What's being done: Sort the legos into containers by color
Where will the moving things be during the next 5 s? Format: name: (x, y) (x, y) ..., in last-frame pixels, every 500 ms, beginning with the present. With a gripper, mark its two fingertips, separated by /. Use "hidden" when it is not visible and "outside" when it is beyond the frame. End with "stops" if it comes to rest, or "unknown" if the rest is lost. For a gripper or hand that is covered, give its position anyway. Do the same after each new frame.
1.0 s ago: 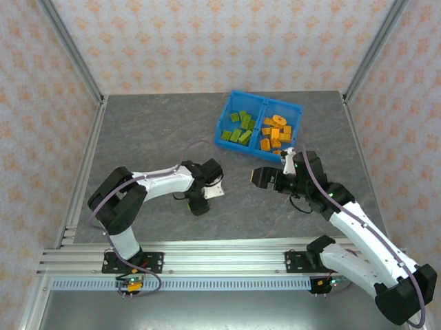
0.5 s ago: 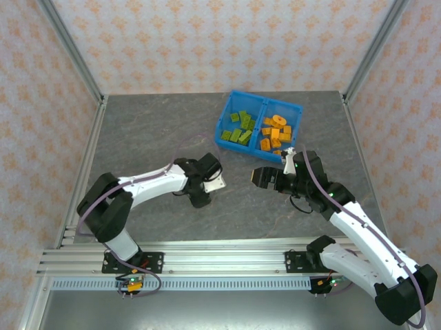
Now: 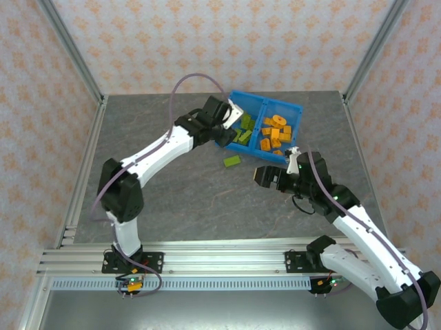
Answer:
green rectangular lego brick: (232, 161) (232, 161) (232, 161) (232, 161) hidden hidden (234, 126) stops
robot's left gripper: (223, 126)/(231, 134) (202, 145)/(220, 156) (182, 177)/(192, 204) (187, 192)/(189, 220) (186, 191)/(188, 220) (182, 183)/(190, 210) (180, 181)/(192, 205) (167, 161)/(189, 178) (122, 165)/(148, 164) (117, 165)/(143, 161) (129, 156)/(153, 153)
robot's right gripper: (256, 173)/(276, 177) (250, 171)/(269, 176) (228, 158)/(249, 158) (225, 162)/(242, 159) (227, 162)/(240, 160) (231, 105)/(244, 105) (229, 107)/(246, 106) (248, 119)/(268, 118) (314, 158)/(338, 169) (310, 152)/(333, 162) (305, 151)/(328, 159)

